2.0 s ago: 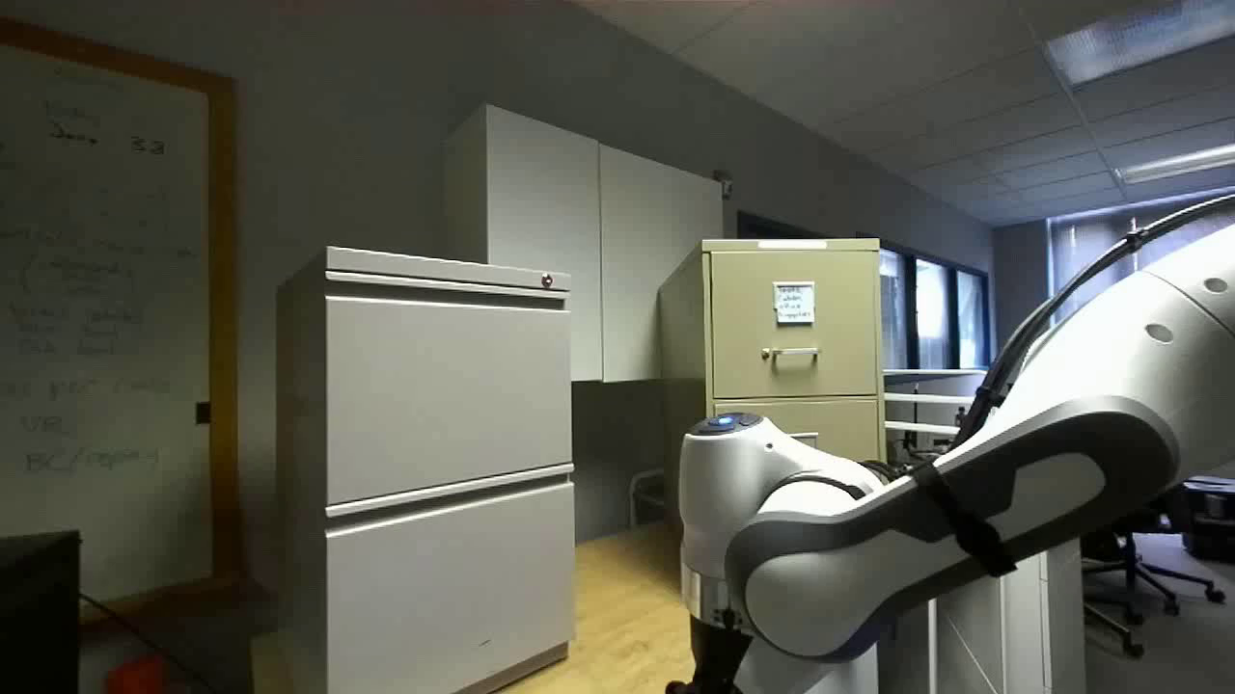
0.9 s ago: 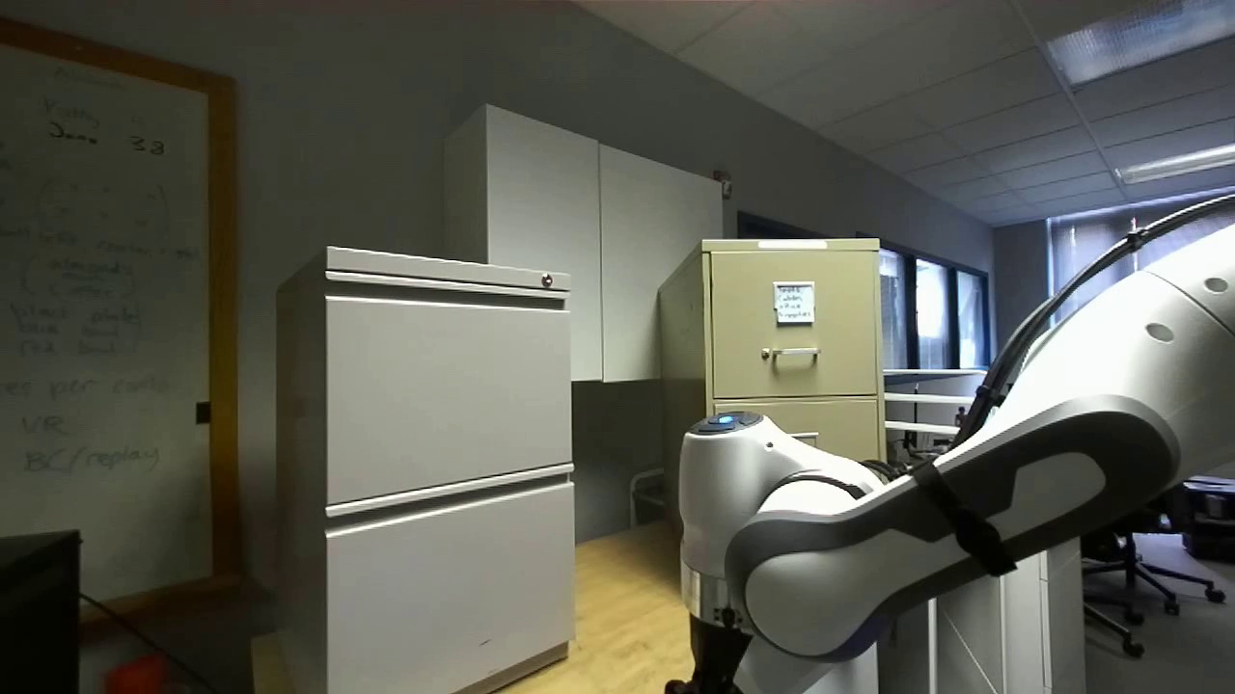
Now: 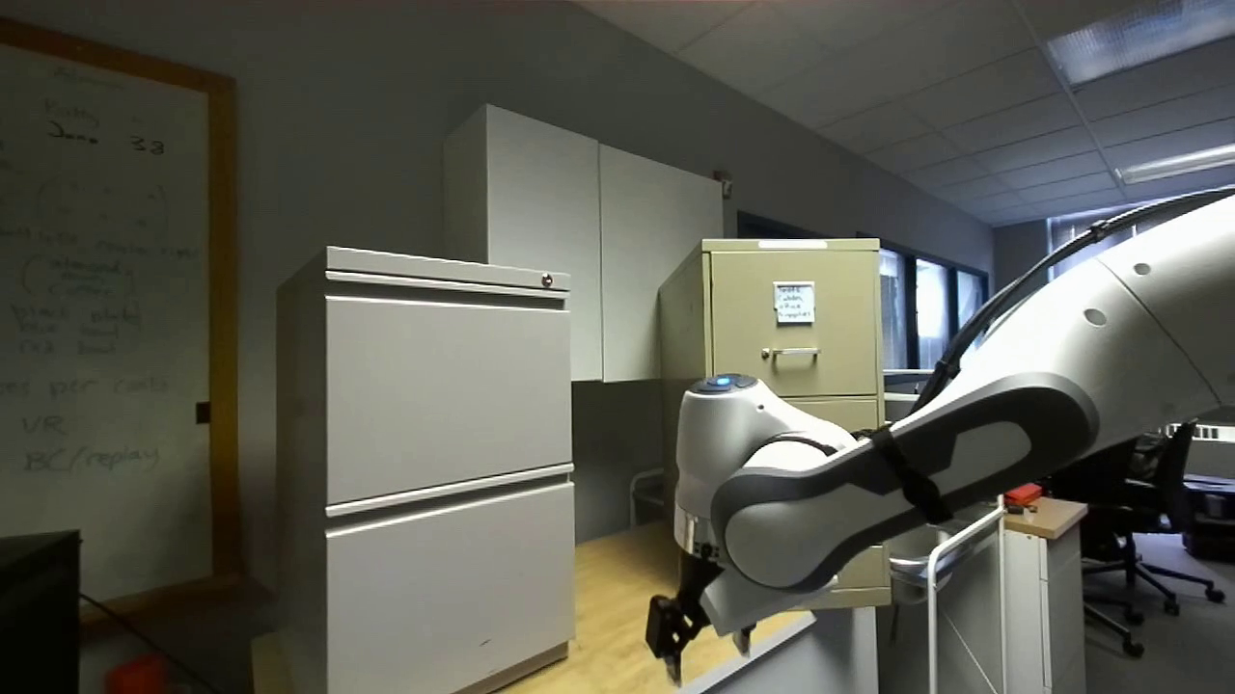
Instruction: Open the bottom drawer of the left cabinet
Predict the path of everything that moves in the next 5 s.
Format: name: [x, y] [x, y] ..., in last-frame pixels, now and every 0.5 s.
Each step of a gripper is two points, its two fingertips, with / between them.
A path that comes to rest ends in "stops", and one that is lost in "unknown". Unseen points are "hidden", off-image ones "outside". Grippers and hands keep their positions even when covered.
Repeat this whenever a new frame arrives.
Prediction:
gripper: [741, 644]/[680, 670] [734, 578]/[678, 576] [745, 569]/[698, 543] [762, 543]/[724, 507] [786, 554]/[749, 516] [787, 560]/[749, 521] [815, 557]/[777, 520] [817, 513]/[782, 476] [791, 495]/[757, 457] [851, 551]/[815, 510] [888, 577]/[856, 532]

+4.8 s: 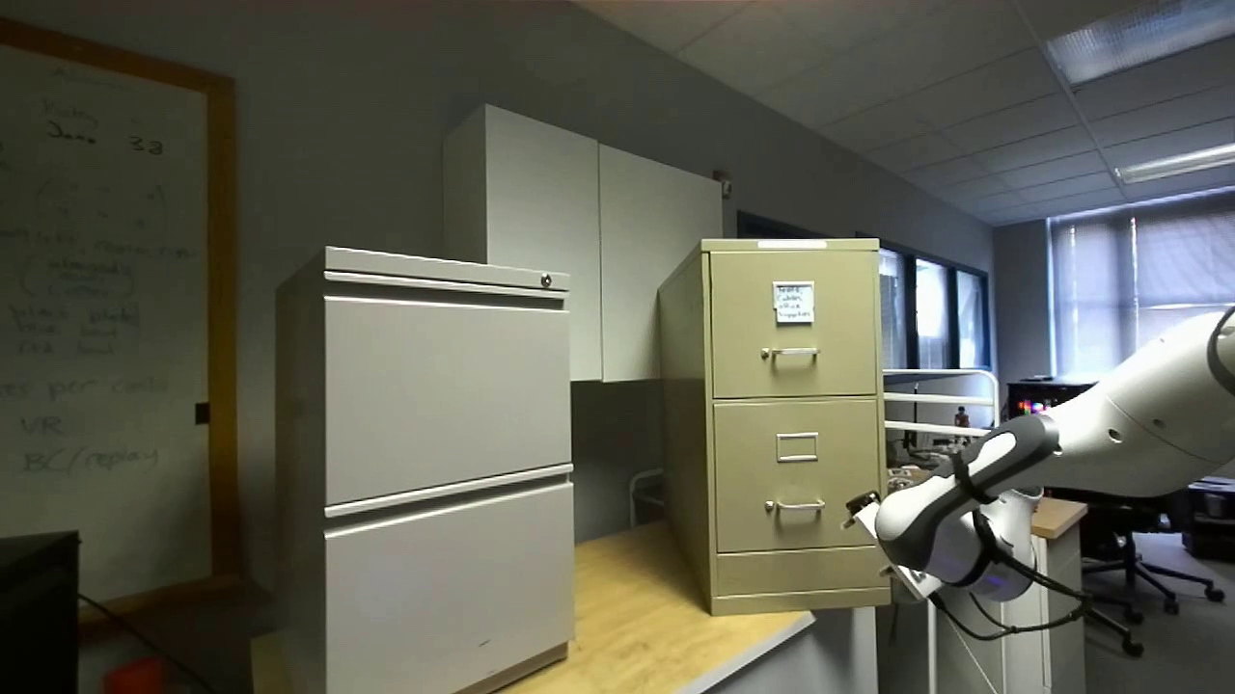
beige filing cabinet drawer: [797, 474] [797, 474] [797, 474] [797, 474] [797, 474] [797, 474] [799, 477] [803, 483] [808, 488] [813, 494] [817, 498]
gripper: [884, 570]/[849, 527] [878, 550]/[852, 507] [868, 507]/[846, 467] [826, 512]/[806, 473] [808, 527]/[789, 490] [802, 531]/[793, 516] [802, 516]/[801, 514] [815, 526]/[814, 524] [828, 535]/[826, 533] [836, 542]/[835, 540] [840, 545]/[838, 543]

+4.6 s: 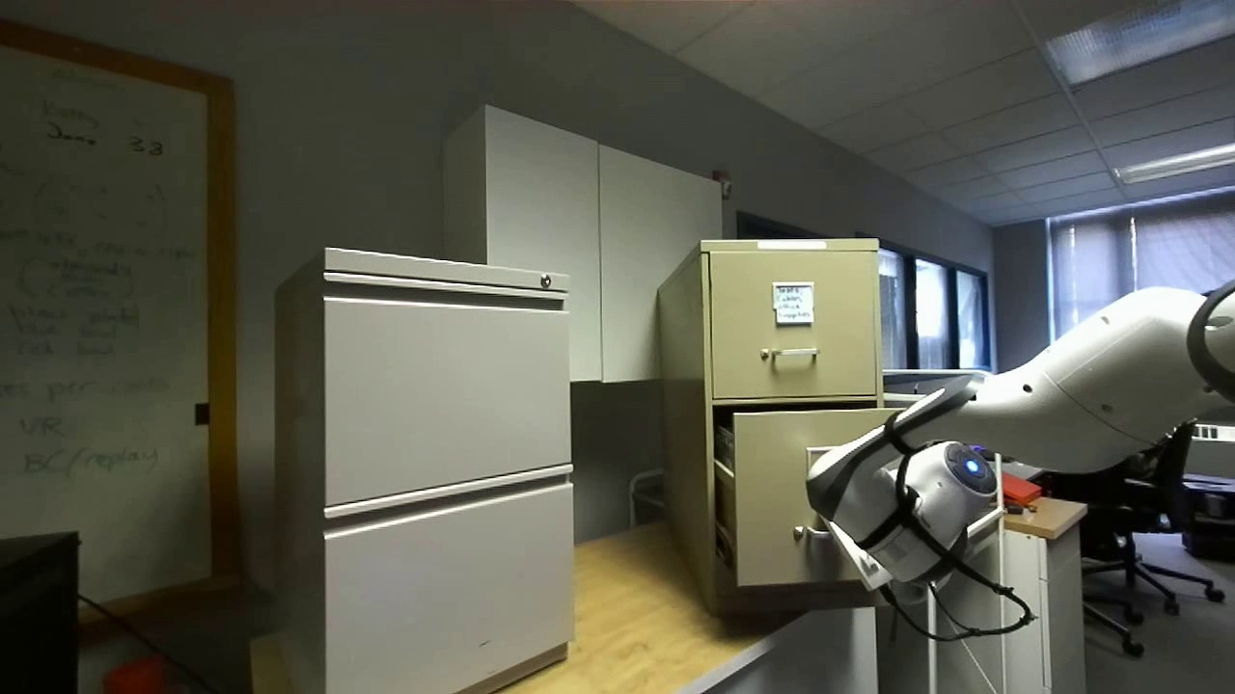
beige filing cabinet drawer: [814, 495] [817, 498] [820, 501] [824, 506] [827, 508] [831, 512] [834, 515] [838, 519] stops
gripper: [837, 542]/[836, 540] [840, 546]/[839, 544] [849, 551]/[847, 549] [856, 557]/[854, 554] [860, 561]/[859, 558] [875, 590]/[860, 568] [913, 624]/[873, 570] [950, 640]/[908, 578] stops

